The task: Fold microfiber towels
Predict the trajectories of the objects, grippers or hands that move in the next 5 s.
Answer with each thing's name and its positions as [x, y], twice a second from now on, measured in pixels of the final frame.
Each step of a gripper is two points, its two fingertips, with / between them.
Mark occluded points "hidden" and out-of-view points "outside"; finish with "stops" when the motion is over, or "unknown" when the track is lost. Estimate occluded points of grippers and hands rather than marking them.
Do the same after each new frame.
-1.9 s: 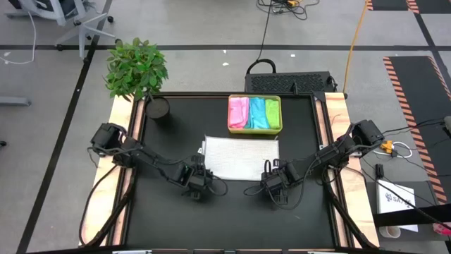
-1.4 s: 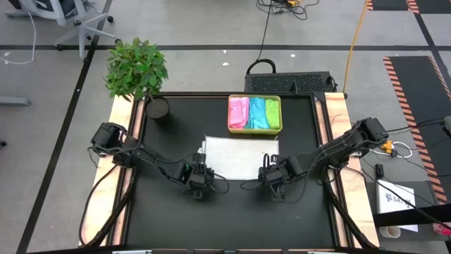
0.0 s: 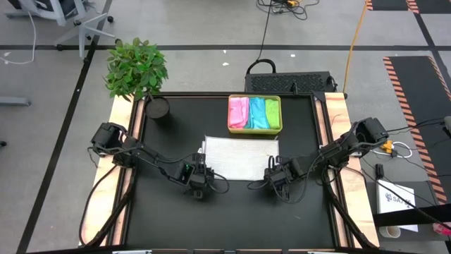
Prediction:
white microfiber towel: [241, 159] [241, 159] [241, 159] [241, 159] [241, 159] [241, 159] [241, 164] [243, 176] [244, 178] [245, 174] [246, 171]
left gripper: [208, 179]/[204, 176] [208, 179]/[204, 176] [208, 179]/[204, 176] [208, 179]/[204, 176] [207, 178]/[205, 176] [207, 177]/[205, 176] [208, 180]/[206, 179] [209, 186]/[208, 184] [211, 178]/[210, 177] [213, 163]/[212, 161] [214, 156]/[213, 155]
right gripper: [273, 179]/[277, 176] [273, 179]/[277, 176] [273, 179]/[277, 176] [274, 178]/[277, 176] [275, 178]/[276, 176] [275, 178]/[276, 176] [274, 182]/[276, 181] [274, 192]/[276, 191] [277, 189]/[278, 187] [282, 176]/[283, 175] [283, 169]/[284, 168]

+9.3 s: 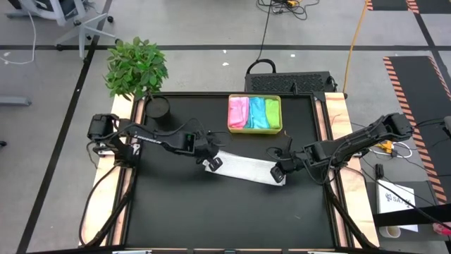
left gripper: [213, 160]/[209, 155] [214, 160]/[210, 155] [215, 161]/[211, 157] [215, 163]/[211, 159] [214, 165]/[211, 161] [214, 167]/[211, 164] [214, 171]/[211, 169] [214, 176]/[211, 174] [213, 178]/[210, 175] stops

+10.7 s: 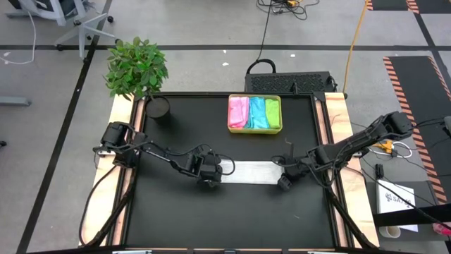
right gripper: [285, 177]/[288, 174] [283, 172]/[286, 169] [276, 172]/[279, 168] [276, 172]/[279, 168] [274, 171]/[277, 167] [275, 169]/[278, 164] stops

